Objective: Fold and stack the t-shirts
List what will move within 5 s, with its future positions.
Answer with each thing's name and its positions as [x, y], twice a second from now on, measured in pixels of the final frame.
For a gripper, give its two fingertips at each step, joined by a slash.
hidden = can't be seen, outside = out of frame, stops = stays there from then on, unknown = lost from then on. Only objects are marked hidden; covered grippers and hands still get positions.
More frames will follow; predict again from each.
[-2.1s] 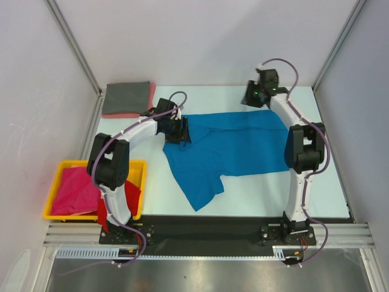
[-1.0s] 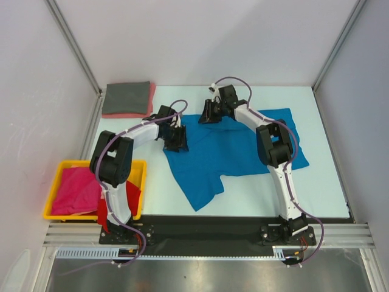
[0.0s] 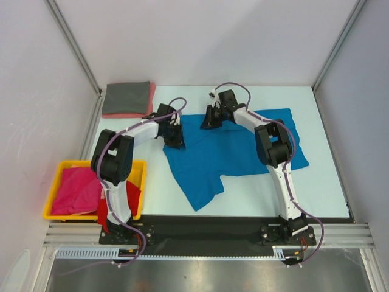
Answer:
robot's left gripper: [182, 148]/[184, 148] [181, 141]/[181, 141] [179, 126]/[180, 126] [178, 123]/[178, 123] [169, 123]/[179, 121] [180, 130]/[183, 128] [178, 134]/[182, 133] [161, 125]/[173, 120] [166, 158]/[173, 155] [169, 183]/[176, 181] [171, 188]/[178, 187]
robot's right gripper: [201, 128]/[202, 129] [204, 128]/[204, 128] [208, 119]/[208, 119] [208, 119]/[208, 119] [209, 110]/[213, 112] [203, 118]/[203, 118] [212, 131]/[212, 131] [238, 118]/[242, 120] [299, 169]/[303, 174] [307, 169]/[312, 175] [307, 162]/[310, 167]

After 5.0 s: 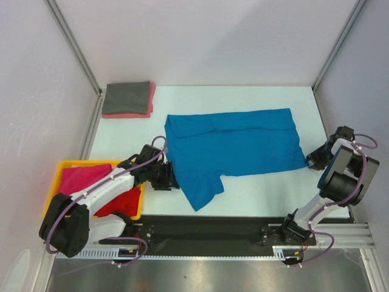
blue t-shirt: [230, 149] [230, 149] [230, 149] [230, 148] [231, 147] [231, 143] [231, 135] [231, 133] stops
robot's left gripper: [171, 189]/[178, 187] [169, 190]/[177, 188] [179, 195]/[186, 192] [185, 193]/[191, 189] [182, 188]/[182, 188] [185, 159]/[185, 159] [177, 138]/[177, 138] [178, 129]/[178, 129] stops
robot's right gripper: [307, 162]/[310, 167] [308, 165]/[308, 165] [308, 165]/[308, 165] [306, 164]/[306, 164] [305, 164]/[305, 164] [307, 149]/[307, 149] [306, 135]/[306, 135] [301, 130]/[301, 130] [300, 129]/[300, 129] stops

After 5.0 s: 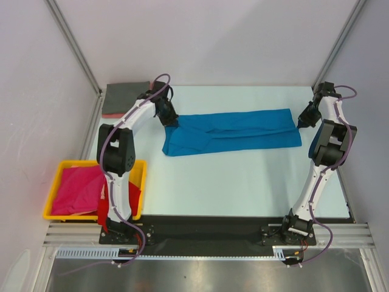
robot's left gripper: [178, 126]/[178, 126] [174, 126]/[179, 124] [176, 123]/[185, 120] [181, 142]/[190, 139] [181, 143]/[190, 140] [180, 144]/[190, 142] [188, 141]/[195, 139] [204, 148]/[209, 146] [204, 149]/[210, 146] [200, 144]/[208, 142] [184, 145]/[193, 143]
robot's right gripper: [299, 127]/[299, 127] [299, 124]/[301, 125] [270, 126]/[274, 127] [226, 134]/[230, 135] [220, 138]/[224, 139] [218, 131]/[222, 132] [220, 132]/[221, 132] [220, 131]/[221, 131] [233, 127]/[237, 129] [283, 134]/[287, 136] [297, 147]/[301, 152]

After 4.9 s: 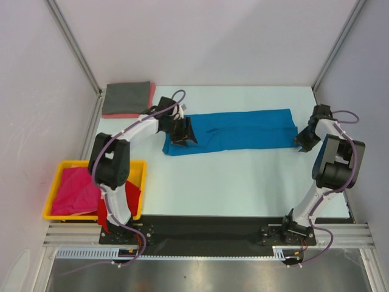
blue t-shirt: [232, 132] [232, 132] [232, 132] [232, 132] [233, 133] [234, 134] [233, 132] [225, 138] [222, 143] stops
robot's left gripper: [188, 145]/[197, 143] [178, 151]/[187, 148] [174, 155]/[183, 151] [170, 154]/[180, 149] [164, 156]/[174, 150] [170, 146]/[171, 145] [176, 115]/[176, 115] [181, 100]/[181, 100] [171, 105]/[183, 99] [177, 104]/[187, 102] [193, 120]/[193, 120]
robot's right gripper: [295, 146]/[300, 150] [295, 144]/[300, 150] [295, 141]/[299, 147] [298, 145]/[298, 145] [300, 151]/[300, 151] [300, 157]/[300, 157] [283, 175]/[283, 175] [243, 191]/[243, 191] [221, 187]/[227, 192] [245, 174]/[253, 178] [269, 163]/[276, 168]

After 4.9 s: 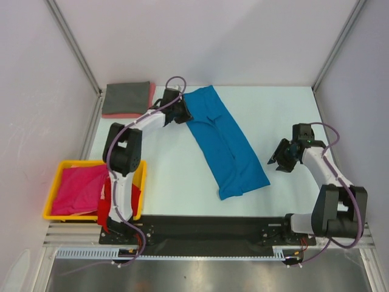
blue t-shirt: [222, 144] [222, 144] [221, 143] [221, 143] [221, 143] [221, 143] [221, 143] [221, 143] [221, 146] [220, 151] [220, 151]
robot's left gripper: [192, 118]/[192, 118] [192, 119]/[193, 119] [185, 108]/[188, 105] [192, 115]/[194, 113] [198, 118]/[202, 116] [206, 169]/[210, 168] [210, 175]/[216, 173] [204, 174]/[210, 172] [197, 178]/[203, 176] [196, 200]/[202, 197] [204, 205]/[211, 200]
robot's right gripper: [269, 163]/[276, 168] [266, 163]/[274, 168] [262, 169]/[269, 174] [261, 166]/[269, 170] [264, 164]/[271, 169] [262, 170]/[269, 174] [262, 174]/[268, 178] [262, 177]/[270, 180] [265, 182]/[265, 182] [257, 195]/[257, 195] [256, 195]/[256, 195]

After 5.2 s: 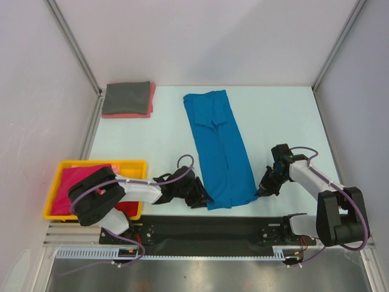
blue t-shirt: [219, 151] [219, 148] [217, 138] [215, 129] [215, 128] [215, 128] [215, 128] [215, 126] stops
robot's left gripper: [208, 204]/[213, 201] [211, 207]/[211, 207] [209, 159]/[209, 159] [202, 136]/[202, 136] [199, 133]/[199, 133] [187, 129]/[195, 122] [202, 141]/[205, 139] [206, 141]/[209, 139] [193, 116]/[199, 113] [208, 132]/[212, 129] [209, 142]/[213, 140]
robot's right gripper: [256, 196]/[256, 196] [256, 192]/[256, 192] [247, 147]/[247, 147] [237, 122]/[237, 122] [235, 124]/[235, 124] [241, 118]/[246, 120] [224, 130]/[226, 131] [221, 131]/[222, 132] [230, 112]/[232, 112] [236, 128]/[236, 128] [252, 124]/[252, 124]

